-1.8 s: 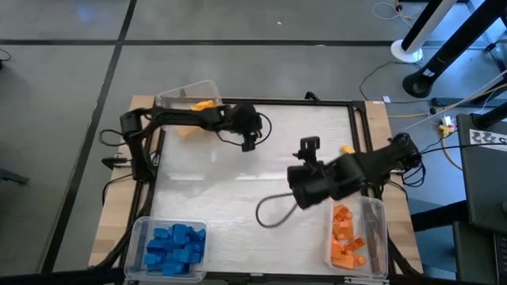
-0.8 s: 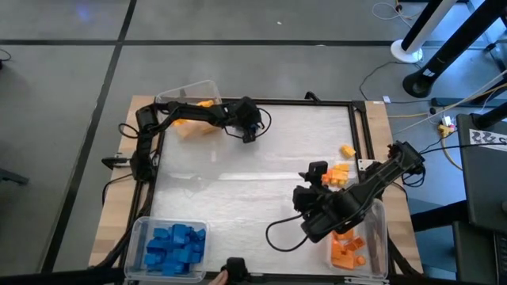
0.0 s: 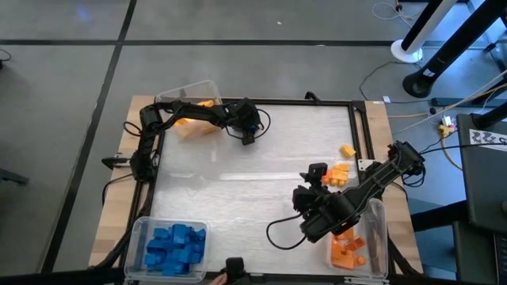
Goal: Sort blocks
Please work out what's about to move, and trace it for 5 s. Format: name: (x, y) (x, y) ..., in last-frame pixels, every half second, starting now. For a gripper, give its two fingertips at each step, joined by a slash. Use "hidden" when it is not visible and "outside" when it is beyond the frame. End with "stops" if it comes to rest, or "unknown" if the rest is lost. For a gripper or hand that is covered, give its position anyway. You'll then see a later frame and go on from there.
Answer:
small blue block: (254, 126) hidden (235, 151) (196, 198) (182, 222) (180, 232) (181, 234) stops
robot's left gripper: (255, 124)/(256, 131) (259, 130)/(260, 135) (250, 142)/(250, 148) (200, 197)/(196, 204) (185, 230)/(180, 237) (182, 231)/(177, 238) (181, 231)/(175, 241) (185, 228)/(176, 238) stops
robot's right gripper: (299, 186)/(300, 174) (298, 185)/(300, 173) (296, 184)/(298, 172) (288, 171)/(291, 160) (270, 153)/(272, 142) (266, 139)/(269, 128) (248, 137)/(250, 127) (247, 130)/(250, 121) (243, 135)/(246, 127) (238, 133)/(244, 126) (237, 121)/(245, 120)

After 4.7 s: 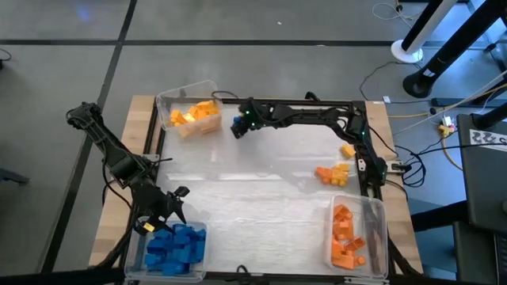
robot's left gripper: (185, 224)/(176, 234) (185, 224)/(175, 233) (194, 212)/(187, 222) (207, 187)/(203, 198) (212, 176)/(209, 187) stops
robot's right gripper: (235, 126)/(242, 121) (238, 114)/(246, 114) (237, 117)/(245, 116) (242, 117)/(251, 117) (240, 125)/(248, 124) (237, 129)/(244, 128) (239, 128)/(247, 127) (235, 125)/(243, 125) (232, 128)/(239, 126) (228, 124)/(235, 123) (228, 109)/(229, 109)

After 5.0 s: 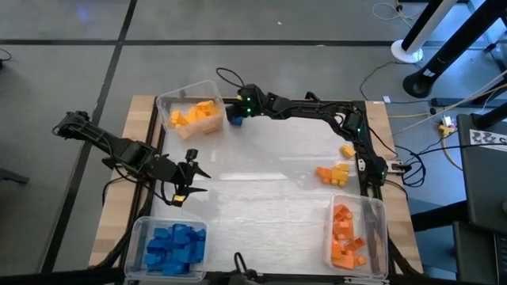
blue block: (236, 118) (236, 118) (236, 118) (236, 118) (236, 118) hidden hidden hidden hidden hidden (253, 146)
robot's left gripper: (211, 179)/(207, 190) (211, 179)/(207, 190) (217, 168)/(215, 179) (233, 137)/(234, 147) (255, 125)/(257, 133) (250, 118)/(250, 118) (244, 111)/(244, 111) (241, 115)/(241, 115) (240, 118)/(240, 118) (241, 122)/(241, 122) (248, 147)/(248, 148)
robot's right gripper: (228, 109)/(229, 109) (232, 110)/(232, 110) (224, 105)/(224, 105) (236, 88)/(236, 88) (278, 93)/(278, 93) (292, 101)/(292, 101) (291, 105)/(292, 105) stops

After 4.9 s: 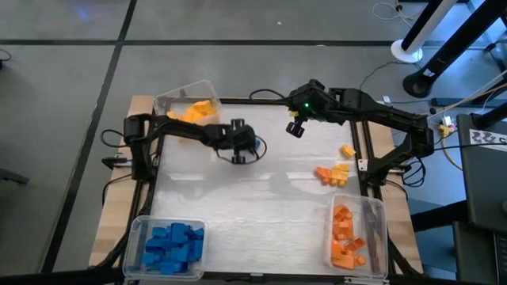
blue block: (253, 144) (253, 155) (253, 155) (253, 155) (253, 154) (252, 160) (208, 209) (188, 233) (187, 252) (188, 258) (188, 258)
robot's left gripper: (247, 141)/(247, 141) (247, 173)/(247, 173) (249, 163)/(247, 167) (249, 152)/(246, 159) (250, 147)/(249, 153) (250, 151)/(250, 151) (212, 198)/(212, 199) (178, 231)/(177, 233) (178, 226)/(174, 235) (184, 211)/(179, 219) (183, 196)/(178, 204)
robot's right gripper: (291, 106)/(291, 106) (289, 110)/(289, 110) (288, 112)/(288, 112) (290, 115)/(290, 115) (292, 115)/(292, 115) (292, 115)/(292, 115) (296, 117)/(296, 117) (297, 118)/(297, 118) (298, 123)/(298, 122) (304, 134)/(305, 130) (315, 157)/(317, 147)

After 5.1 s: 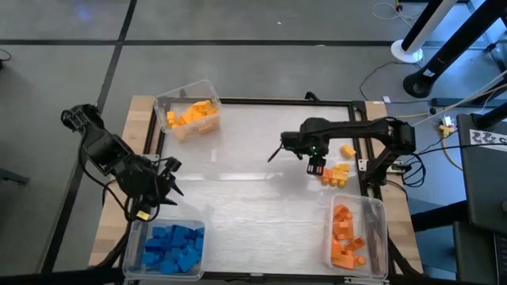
orange block: (324, 174) (326, 175) (327, 176) (318, 173) (298, 168) (288, 174) hidden hidden hidden hidden hidden
robot's left gripper: (183, 195)/(178, 203) (188, 189)/(183, 197) (189, 187)/(184, 195) (194, 182)/(189, 190) (196, 173)/(192, 181) (197, 167)/(194, 175) (200, 165)/(197, 174) (231, 166)/(230, 174) (241, 168)/(239, 176) stops
robot's right gripper: (320, 161)/(321, 152) (319, 175)/(321, 167) (322, 179)/(323, 172) (315, 176)/(316, 171) (288, 166)/(289, 161) (283, 182)/(281, 177) (321, 218)/(321, 212) (336, 234)/(335, 227) (334, 239)/(334, 232) (340, 247)/(338, 233) (320, 199)/(321, 185)

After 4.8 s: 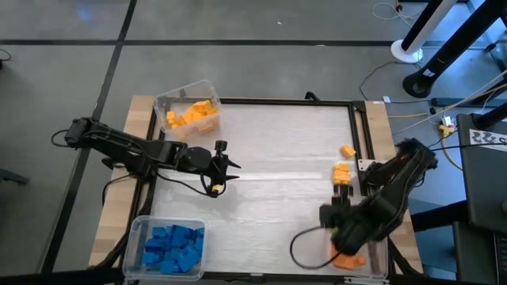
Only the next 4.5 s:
robot's right gripper: (330, 228)/(330, 214) (317, 163)/(319, 148) (322, 140)/(322, 134) (339, 149)/(339, 148) (349, 161)/(349, 161) (353, 169)/(353, 169) (351, 170)/(351, 170) (352, 168)/(352, 168) (349, 170)/(349, 170) (337, 174)/(337, 174)

